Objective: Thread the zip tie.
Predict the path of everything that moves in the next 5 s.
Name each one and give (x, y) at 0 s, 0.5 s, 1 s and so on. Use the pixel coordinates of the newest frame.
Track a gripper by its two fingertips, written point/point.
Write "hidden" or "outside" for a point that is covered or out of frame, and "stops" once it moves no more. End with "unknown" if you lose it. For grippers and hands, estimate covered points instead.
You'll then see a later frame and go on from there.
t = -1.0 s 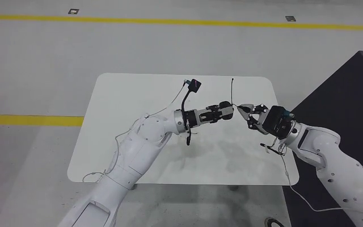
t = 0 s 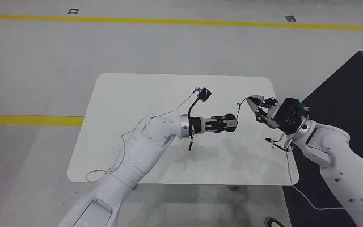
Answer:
black zip tie: (240, 107) (241, 105) (238, 102) (240, 115) (242, 128) (241, 137) (227, 131) (213, 124) (203, 122) (197, 127) (192, 132)
robot's left gripper: (238, 123)/(238, 123) (236, 129)/(237, 129) (237, 122)/(238, 122) (233, 122)/(241, 125) (213, 104)/(220, 101) (213, 110)/(222, 105) (215, 109)/(224, 105) (195, 84)/(198, 80) (189, 82)/(192, 78) stops
robot's right gripper: (245, 100)/(245, 99) (248, 97)/(248, 97) (246, 100)/(246, 99) (246, 100)/(246, 100) (258, 101)/(258, 100) (244, 129)/(244, 129) (245, 118)/(244, 118) (231, 114)/(231, 114) (204, 116)/(204, 116) (196, 131)/(196, 131) (189, 132)/(199, 116)

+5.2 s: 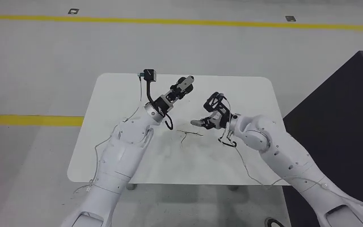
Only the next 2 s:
robot's right gripper: (190, 125)/(207, 103) (221, 102)/(253, 80) stops

